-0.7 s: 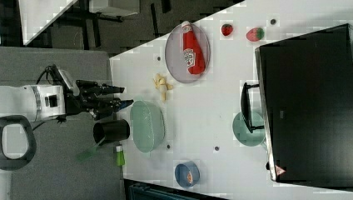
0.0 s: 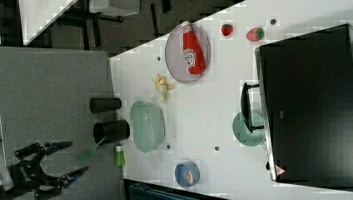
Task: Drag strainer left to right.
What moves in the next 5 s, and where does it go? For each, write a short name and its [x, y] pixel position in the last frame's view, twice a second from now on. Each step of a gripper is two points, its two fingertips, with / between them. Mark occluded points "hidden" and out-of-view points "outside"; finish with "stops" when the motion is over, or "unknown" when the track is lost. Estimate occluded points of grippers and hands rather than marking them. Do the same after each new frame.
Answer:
green oval strainer: [148, 126] [148, 126] [148, 126] [147, 127] [148, 128] [149, 129] [156, 128] [164, 126] [174, 124] [186, 122] [197, 120]
black two-finger gripper: [73, 143]/[89, 167] [96, 139]/[104, 160] [118, 135]/[121, 153] [141, 129]/[143, 149] [153, 125]/[155, 145] [153, 122]/[157, 143] [160, 119]/[164, 140] [169, 116]/[172, 137] [181, 113]/[184, 136] [194, 110]/[197, 135] [206, 107]/[209, 133]

